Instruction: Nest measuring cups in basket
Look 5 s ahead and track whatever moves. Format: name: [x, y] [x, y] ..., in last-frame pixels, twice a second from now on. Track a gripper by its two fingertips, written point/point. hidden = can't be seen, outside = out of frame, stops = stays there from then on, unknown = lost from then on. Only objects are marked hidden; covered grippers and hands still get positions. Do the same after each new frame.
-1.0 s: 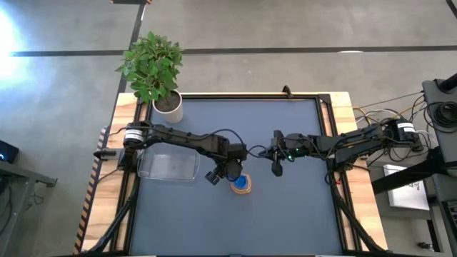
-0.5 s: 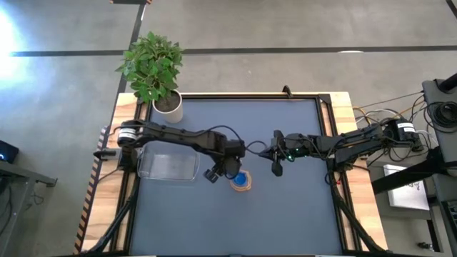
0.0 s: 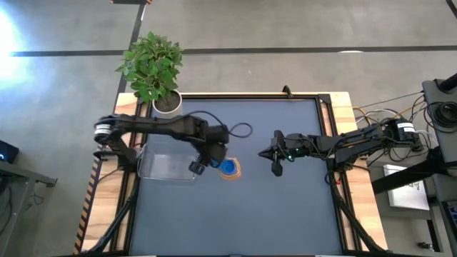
nested measuring cup stack: [226, 167] [209, 164] [192, 160] [178, 158] [178, 160] stops
robot's left gripper: [217, 158]/[214, 164] [187, 151]/[185, 157] [165, 154]/[164, 160] [168, 155]/[167, 161] [167, 157]/[166, 164] [169, 150]/[168, 162] [184, 132]/[184, 140] [182, 136]/[182, 136] [163, 131]/[163, 131] [179, 142]/[179, 142] [180, 142]/[180, 142]
robot's right gripper: [258, 154]/[258, 154] [258, 154]/[258, 154] [258, 153]/[258, 153] [258, 153]/[258, 153] [258, 153]/[258, 153] [258, 153]/[258, 153] [258, 153]/[258, 152] [265, 149]/[265, 149] [289, 144]/[289, 144] [291, 146]/[291, 146] [288, 151]/[288, 151]

